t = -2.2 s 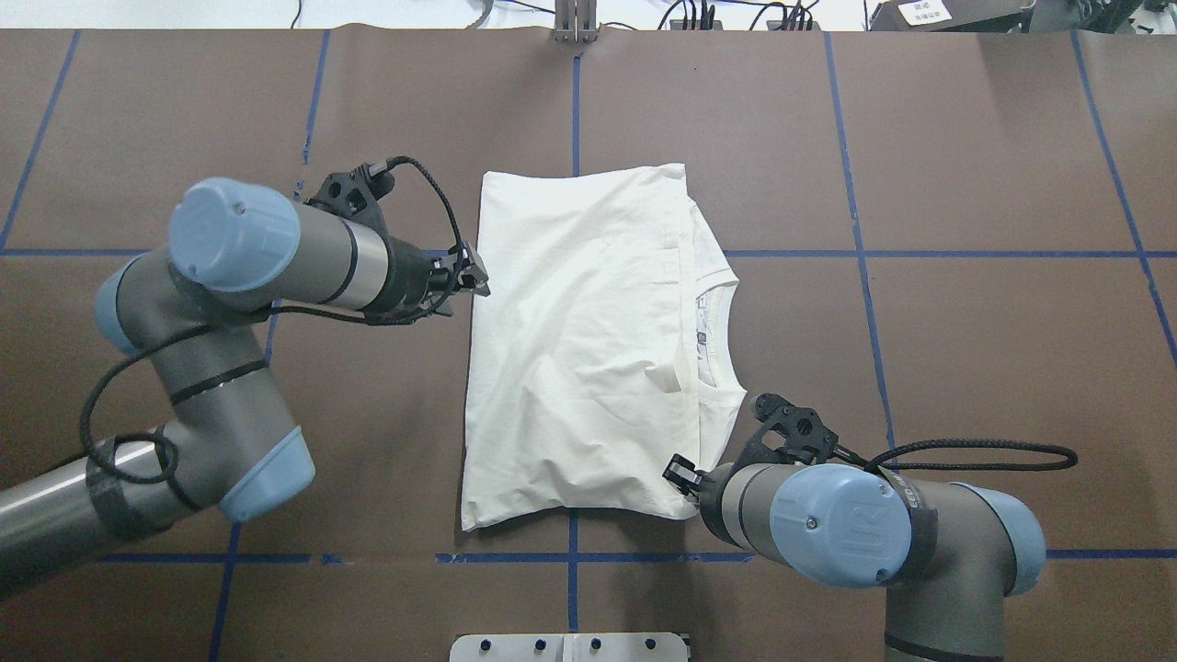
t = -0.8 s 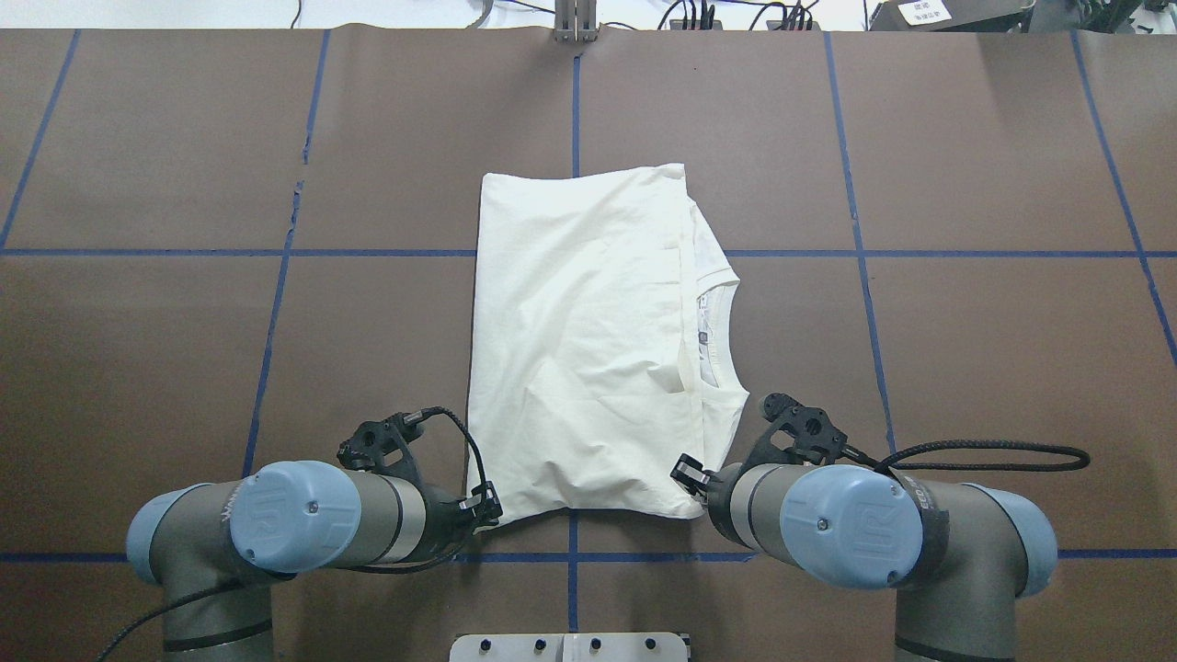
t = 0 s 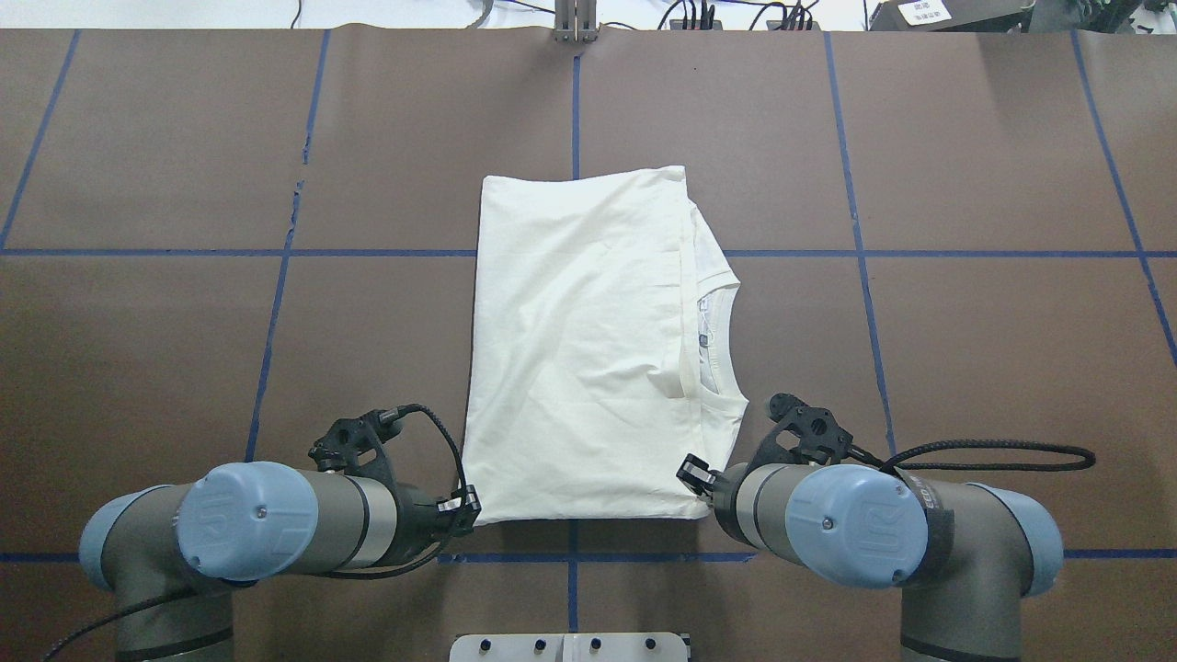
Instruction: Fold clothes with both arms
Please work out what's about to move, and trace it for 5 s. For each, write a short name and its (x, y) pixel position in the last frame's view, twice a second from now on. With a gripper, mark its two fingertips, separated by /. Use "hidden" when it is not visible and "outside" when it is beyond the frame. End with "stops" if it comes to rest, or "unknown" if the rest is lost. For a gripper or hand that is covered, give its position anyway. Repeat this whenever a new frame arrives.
white T-shirt: (594, 348) (596, 356) (600, 343) (604, 328) (608, 313) (607, 299) (601, 287) (597, 278) stops
robot's left gripper: (467, 525)/(468, 524) (471, 533)/(473, 532) (499, 534)/(500, 533) (498, 435)/(500, 434) (495, 295)/(496, 294) (494, 257)/(496, 256) (487, 232)/(489, 231) (484, 204)/(486, 203) (465, 195)/(489, 183) (447, 241)/(447, 241) (473, 271)/(473, 271)
robot's right gripper: (707, 492)/(709, 493) (711, 494)/(713, 495) (715, 496)/(717, 497) (721, 407)/(723, 408) (702, 284)/(703, 285) (684, 242)/(686, 243) (676, 221)/(677, 222) (669, 207)/(671, 208) stops

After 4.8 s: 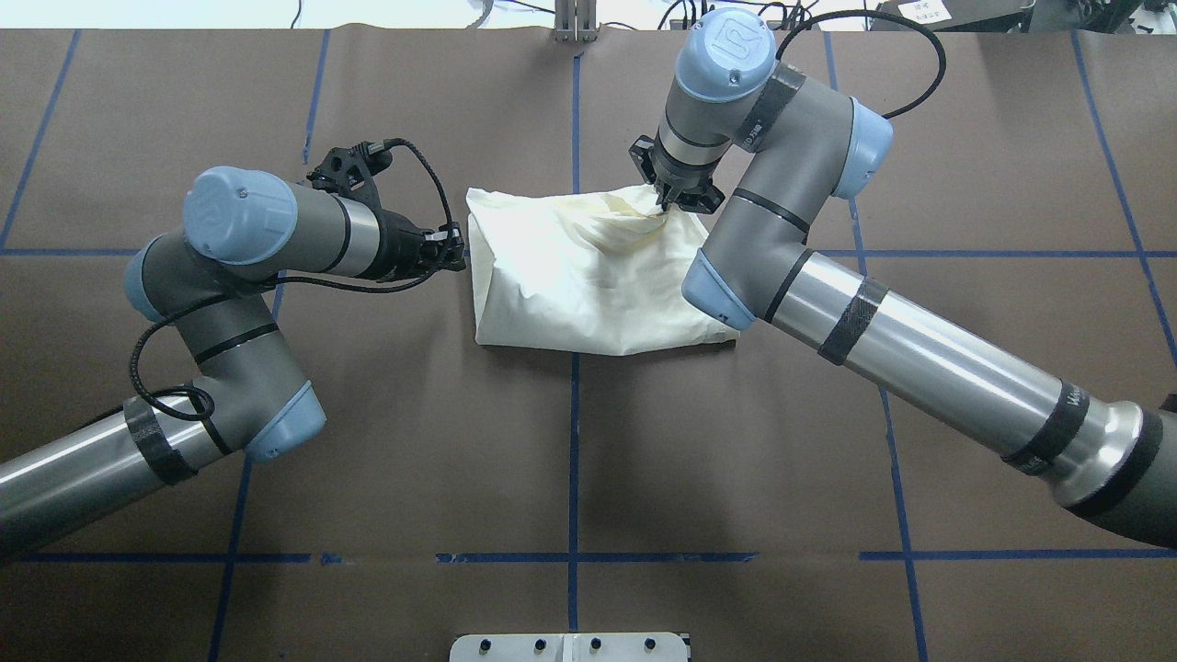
robot's left gripper: (461, 263)/(462, 263) (493, 296)/(493, 296) (508, 329)/(508, 329) (501, 380)/(502, 380) (501, 399)/(501, 399) (529, 358)/(529, 357) (532, 343)/(532, 343) (509, 351)/(509, 351) (500, 352)/(500, 352) (462, 355)/(462, 355) (409, 318)/(409, 318)
robot's right gripper: (665, 204)/(667, 205) (664, 201)/(666, 202) (663, 200)/(664, 201) (666, 199)/(667, 200) (669, 191)/(672, 194) (694, 130)/(738, 165) (708, 123)/(763, 167) (709, 124)/(764, 169) (707, 128)/(762, 172) (710, 130)/(765, 174) (741, 136)/(797, 181)

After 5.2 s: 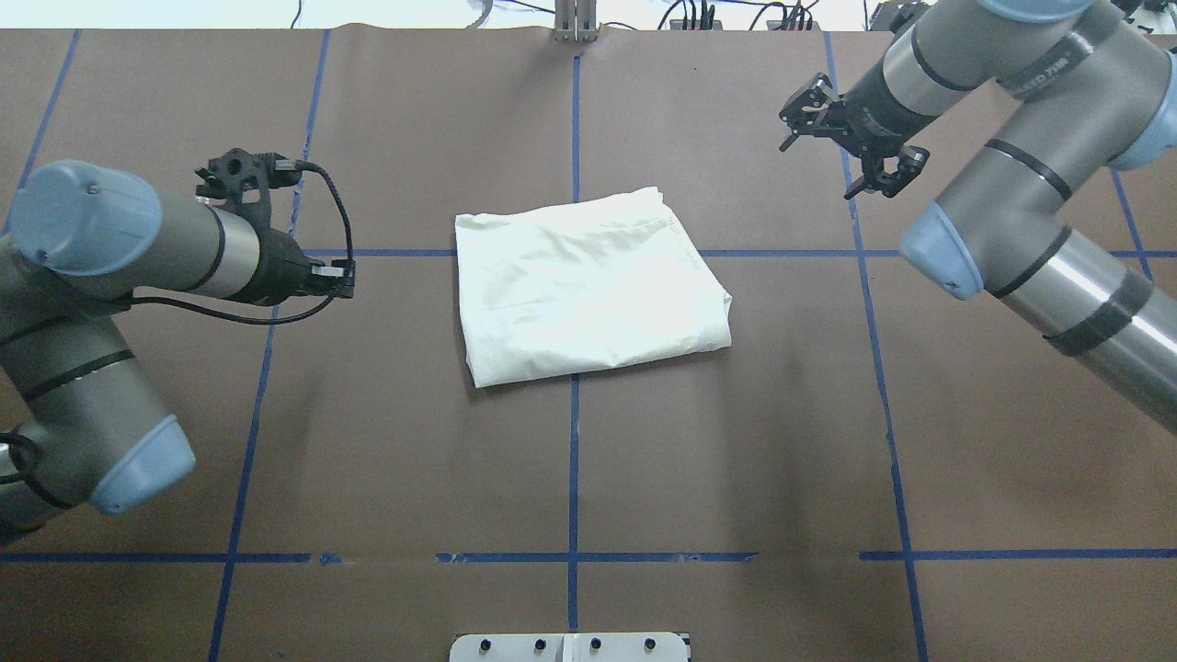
robot's left gripper: (349, 289)/(349, 289) (110, 199)/(110, 199) outside outside outside outside outside outside outside stops
robot's right gripper: (791, 151)/(850, 193) (994, 183)/(1064, 209) outside outside outside outside stops

